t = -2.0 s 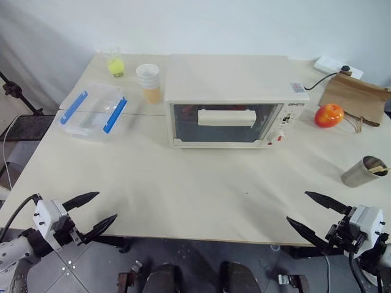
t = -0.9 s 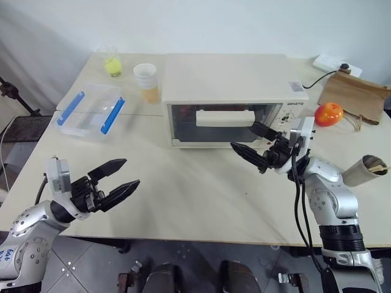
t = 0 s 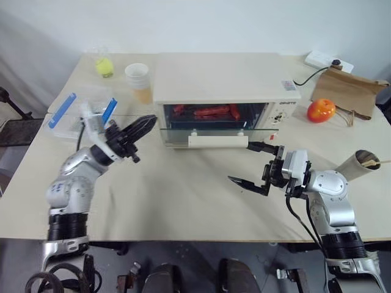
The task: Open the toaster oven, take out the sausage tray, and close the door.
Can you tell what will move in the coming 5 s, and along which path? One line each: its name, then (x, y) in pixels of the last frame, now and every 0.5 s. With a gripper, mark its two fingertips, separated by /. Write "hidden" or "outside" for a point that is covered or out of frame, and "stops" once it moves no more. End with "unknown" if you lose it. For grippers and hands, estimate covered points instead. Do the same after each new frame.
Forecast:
glass oven door with white handle: (216, 137) (224, 148) (214, 169) (210, 171) (209, 171) (208, 171) (206, 171) (203, 171) (203, 170) (207, 169) (211, 170)
metal baking tray: (206, 110) (216, 110) (212, 110) (205, 110) (205, 110) (203, 110) (200, 110) (197, 110) (198, 115) (204, 129) (216, 141)
red sausage: (180, 107) (189, 107) (185, 106) (179, 106) (179, 106) (177, 106) (174, 107) (171, 107) (174, 111) (181, 124) (188, 136)
red sausage: (211, 111) (220, 111) (216, 110) (210, 110) (209, 110) (207, 111) (205, 111) (202, 112) (203, 119) (208, 135) (221, 148)
red sausage: (234, 110) (243, 111) (238, 110) (232, 110) (231, 110) (230, 110) (228, 110) (224, 110) (224, 115) (232, 131) (243, 140)
left gripper: (155, 115)/(157, 118) (185, 128)/(184, 132) (186, 161)/(186, 164) (163, 159)/(169, 168) (138, 155)/(155, 170) (134, 150)/(154, 168) (146, 140)/(164, 159) (161, 119)/(178, 139) (161, 112)/(177, 131) (159, 112)/(175, 130) (142, 120)/(158, 136)
right gripper: (243, 144)/(228, 176) (258, 157)/(246, 186) (309, 156)/(286, 183) (246, 123)/(227, 152) (226, 111)/(220, 125) (215, 113)/(215, 116) (211, 117)/(211, 119) (208, 118)/(208, 120) (208, 126)/(208, 129) (215, 144)/(215, 147) (229, 157)/(230, 161)

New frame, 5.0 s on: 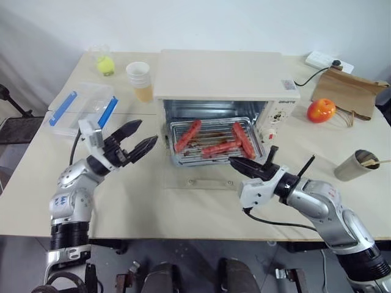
glass oven door with white handle: (211, 170) (211, 170) (211, 170) (211, 170) (210, 170) (209, 170) (209, 170) (211, 159) (214, 128) (219, 123) (226, 124)
metal baking tray: (216, 141) (216, 150) (205, 150) (204, 153) (180, 163) (133, 175) (90, 172) (86, 168) (91, 171) (120, 177) (181, 181)
red sausage: (188, 136) (208, 157) (198, 157) (194, 161) (170, 171) (125, 186) (86, 196) (80, 195) (83, 196) (105, 198) (154, 193)
red sausage: (221, 148) (224, 161) (216, 159) (212, 161) (188, 168) (144, 181) (103, 188) (99, 185) (102, 189) (124, 196) (169, 200)
red sausage: (243, 140) (243, 147) (235, 143) (232, 145) (208, 149) (157, 159) (104, 163) (90, 162) (97, 165) (125, 170) (185, 179)
left gripper: (142, 120)/(158, 136) (156, 148)/(153, 153) (177, 147)/(175, 154) (175, 152)/(174, 156) (152, 168)/(152, 171) (110, 186)/(111, 190) (73, 194)/(76, 196) (70, 192)/(72, 195) (74, 192)/(76, 195) (99, 191)/(100, 195) (154, 180)/(154, 184)
right gripper: (229, 157)/(230, 161) (229, 165)/(231, 169) (222, 164)/(224, 167) (224, 162)/(223, 171) (247, 152)/(240, 169) (273, 155)/(264, 169) (262, 173)/(261, 177) (251, 165)/(251, 168) (258, 141)/(257, 146) (263, 148)/(258, 166) (284, 180)/(278, 211)

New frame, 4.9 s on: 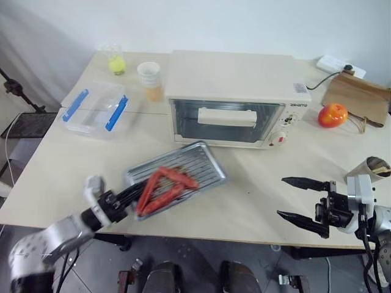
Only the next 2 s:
glass oven door with white handle: (224, 123) (234, 126) (239, 128) (234, 128) (217, 126)
metal baking tray: (175, 179) (204, 186) (222, 191) (220, 194) (208, 193)
red sausage: (148, 193) (176, 192) (195, 192) (196, 196) (184, 198)
red sausage: (164, 200) (189, 201) (205, 203) (206, 206) (194, 207)
red sausage: (178, 178) (210, 183) (231, 187) (228, 190) (217, 189)
left gripper: (148, 180)/(148, 184) (179, 180)/(177, 184) (198, 181)/(195, 185) (196, 183)/(190, 189) (173, 186)/(167, 191)
right gripper: (282, 179)/(277, 211) (291, 180)/(282, 212) (297, 182)/(285, 215) (298, 189)/(288, 222) (297, 193)/(289, 226)

